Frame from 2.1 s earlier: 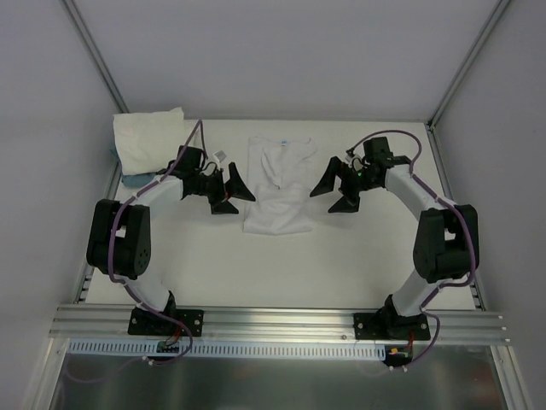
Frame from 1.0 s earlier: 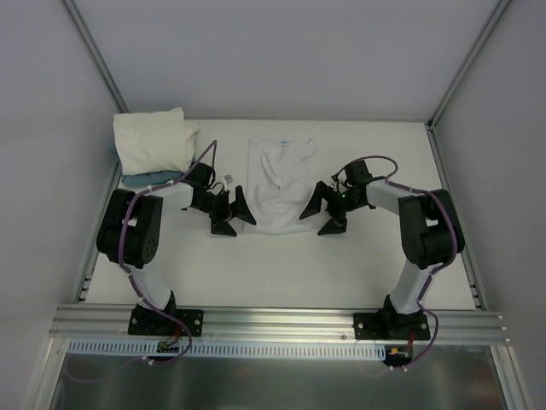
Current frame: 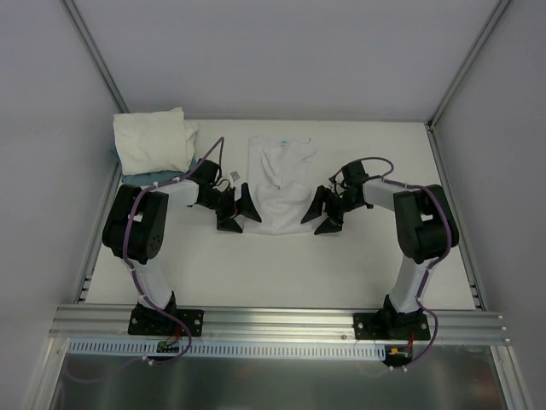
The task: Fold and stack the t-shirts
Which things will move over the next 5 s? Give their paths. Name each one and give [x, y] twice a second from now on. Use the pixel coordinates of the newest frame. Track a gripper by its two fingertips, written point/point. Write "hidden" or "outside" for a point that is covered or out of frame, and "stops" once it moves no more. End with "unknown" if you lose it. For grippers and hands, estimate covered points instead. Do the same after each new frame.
white t-shirt: [280, 185] [280, 185] [281, 185] [282, 187] [286, 190] [290, 200] [293, 207] [296, 201] [297, 194] [298, 187] [299, 181]
robot's left gripper: [243, 230]/[261, 220] [248, 232]/[267, 222] [249, 232]/[268, 222] [252, 232]/[265, 224] [258, 233]/[258, 233] [255, 235]/[255, 235] [254, 244]/[254, 244] [263, 217]/[263, 217] [265, 212]/[266, 211] [266, 198]/[267, 197] [272, 174]/[273, 173]
robot's right gripper: [302, 222]/[314, 232] [306, 225]/[319, 235] [306, 224]/[318, 233] [309, 223]/[311, 224] [310, 227]/[310, 227] [315, 241]/[315, 241] [318, 252]/[318, 252] [319, 227]/[319, 227] [325, 220]/[325, 220] [327, 202]/[327, 202] [326, 176]/[326, 176]

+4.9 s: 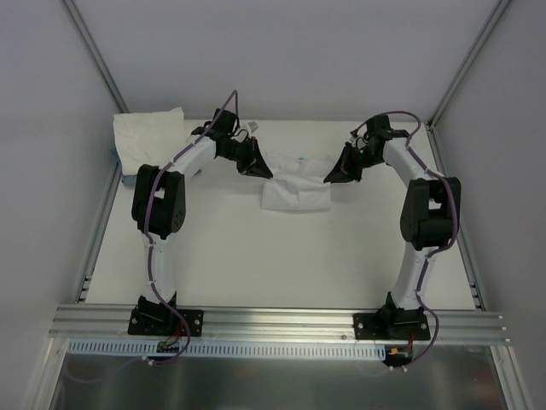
white t-shirt: [298, 183] [302, 173] [299, 158] [299, 154] [292, 151] [292, 151] [292, 151] [292, 151] [292, 151] [297, 158] [311, 189]
robot's left gripper: [272, 176]/[272, 176] [274, 160]/[274, 159] [271, 142]/[272, 142] [269, 134]/[269, 134] [247, 149]/[259, 133] [241, 142]/[255, 130] [244, 162]/[260, 153] [261, 153]/[277, 144] [270, 162]/[284, 152] [266, 163]/[281, 153] [266, 159]/[281, 150]
robot's right gripper: [326, 182]/[326, 182] [331, 161]/[331, 161] [329, 144]/[329, 144] [325, 130]/[325, 130] [322, 127]/[328, 146] [334, 127]/[348, 141] [325, 126]/[336, 143] [325, 136]/[335, 154] [301, 120]/[310, 138] [298, 140]/[306, 159] [305, 186]/[321, 203]

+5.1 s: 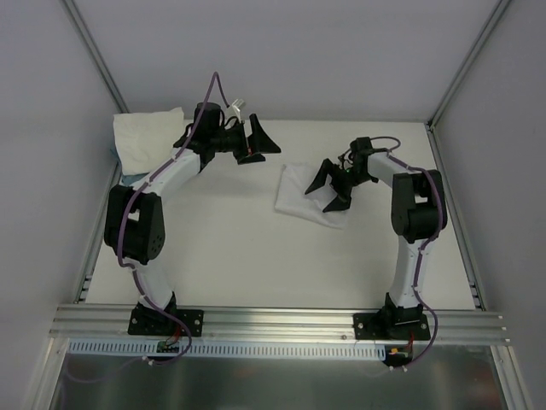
white t-shirt: [314, 196] [317, 204] [319, 208] [319, 208] [319, 208] [321, 209] stops
robot's left gripper: [266, 158]/[280, 149] [267, 157]/[281, 149] [268, 157]/[282, 149] [266, 156]/[280, 148] [264, 156]/[278, 147] [263, 156]/[277, 147] [264, 155]/[277, 147] [273, 177]/[286, 165] [294, 192]/[307, 181] [293, 186]/[308, 178] [295, 182]/[309, 178]
robot's right gripper: [306, 194]/[323, 210] [317, 180]/[337, 194] [339, 173]/[359, 186] [336, 185]/[354, 196] [340, 188]/[347, 193] [344, 188]/[344, 188] [351, 188]/[351, 188] stops

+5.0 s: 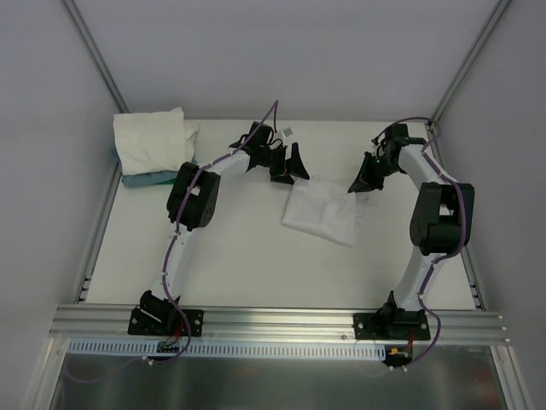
white t-shirt: [325, 209] [325, 210] [327, 211] [329, 213] [333, 214] [339, 219] [340, 220] [340, 220] [339, 220] [333, 219] [317, 215]
robot's left gripper: [295, 182]/[309, 178] [302, 179]/[303, 179] [306, 176]/[307, 176] [312, 176]/[312, 176] [319, 167]/[319, 167] [320, 172]/[334, 169] [313, 178]/[329, 175] [320, 177]/[333, 174] [312, 187]/[325, 180] [276, 121]/[289, 119] [267, 130]/[282, 129]
robot's right gripper: [350, 192]/[350, 192] [350, 192]/[350, 192] [359, 199]/[359, 199] [364, 208]/[364, 208] [369, 211]/[369, 211] [368, 220]/[393, 232] [378, 197]/[406, 208] [369, 207]/[396, 219] [343, 209]/[366, 222] [332, 212]/[354, 226] [306, 203]/[328, 212]

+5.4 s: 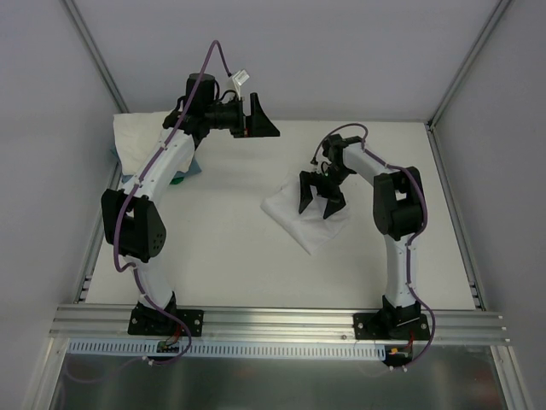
white t-shirt: [306, 212] [325, 215] [328, 214] [328, 214] [328, 214] [329, 213] [329, 211] [325, 206] stops
robot's left gripper: [265, 134]/[280, 132] [266, 132]/[281, 131] [264, 132]/[277, 130] [263, 133]/[276, 130] [262, 136]/[275, 133] [261, 136]/[275, 133] [261, 136]/[275, 133] [260, 141]/[274, 137] [274, 171]/[287, 166] [300, 189]/[313, 184] [291, 185]/[307, 183]
robot's right gripper: [301, 213]/[324, 217] [327, 210]/[352, 214] [327, 185]/[352, 189] [344, 216]/[371, 221] [356, 222]/[384, 226] [363, 218]/[391, 222] [360, 214]/[388, 215] [353, 196]/[380, 197] [351, 188]/[380, 192] [350, 197]/[379, 202] [348, 198]/[377, 203]

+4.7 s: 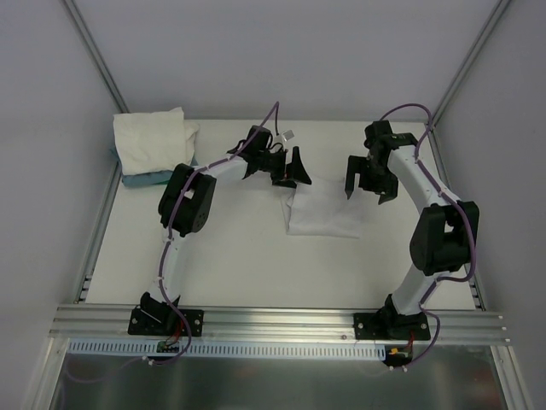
robot's left gripper: [297, 186]/[311, 182] [290, 184]/[307, 183] [294, 178]/[310, 176] [298, 181]/[313, 178] [307, 182]/[307, 182] [306, 182]/[307, 182] [307, 175]/[308, 175] [307, 174]/[308, 174] [306, 178]/[306, 178] stops
robot's right gripper: [350, 197]/[378, 202] [348, 198]/[377, 203] [349, 199]/[378, 204] [350, 201]/[379, 206] [350, 202]/[379, 206] [350, 203]/[379, 207] [347, 204]/[376, 209] [345, 200]/[373, 206] [336, 179]/[356, 192] [344, 166]/[363, 180] [343, 173]/[360, 187]

